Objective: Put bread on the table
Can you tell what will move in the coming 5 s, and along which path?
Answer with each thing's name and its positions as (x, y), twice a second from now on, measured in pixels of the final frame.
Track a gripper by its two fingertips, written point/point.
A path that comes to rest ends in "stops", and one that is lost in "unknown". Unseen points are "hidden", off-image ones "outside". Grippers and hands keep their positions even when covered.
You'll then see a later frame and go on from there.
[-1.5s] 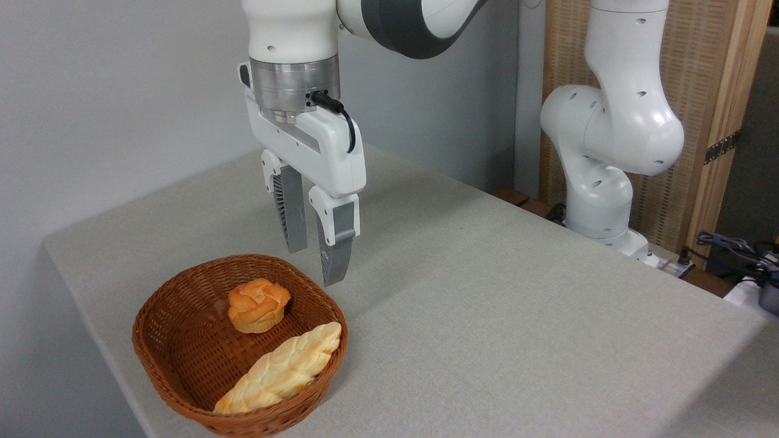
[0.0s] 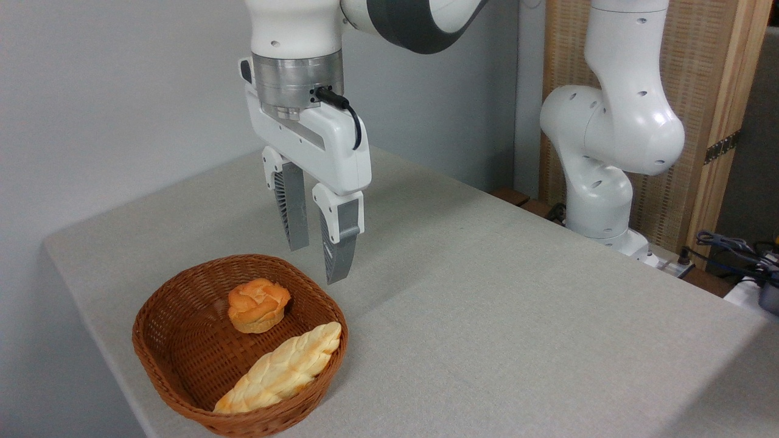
small round orange bread roll: (258, 305) (258, 305) (258, 305) (258, 305) (257, 302) (256, 301) (252, 301) (245, 301) (239, 302) (246, 287) (291, 266)
robot gripper: (299, 247)/(336, 280) (280, 247)/(313, 280) (265, 256)/(292, 290) (259, 277)/(282, 308) (259, 288)/(281, 317) (259, 291)/(280, 318) (255, 291)/(274, 314) (249, 288)/(264, 307) (242, 286)/(254, 299) (249, 270)/(263, 282) (292, 247)/(309, 260)

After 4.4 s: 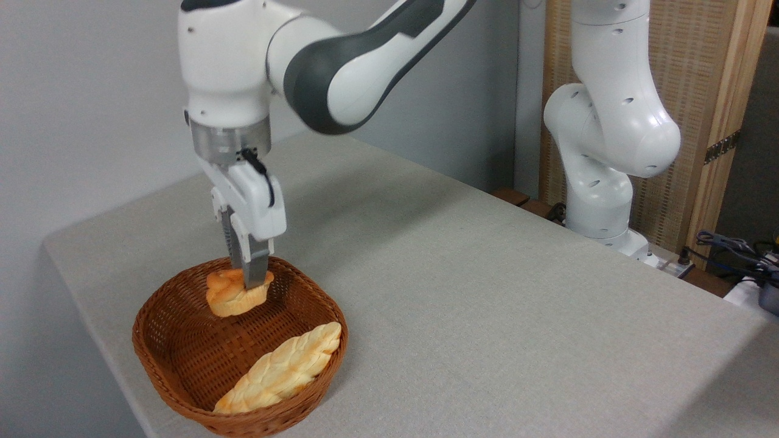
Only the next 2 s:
small round orange bread roll: (237, 292) (280, 268) (335, 260) (363, 282) (380, 296)
robot gripper: (241, 275)/(254, 287) (281, 248)/(298, 262) (333, 243)/(351, 254) (340, 241)/(363, 261) (343, 240)/(370, 265)

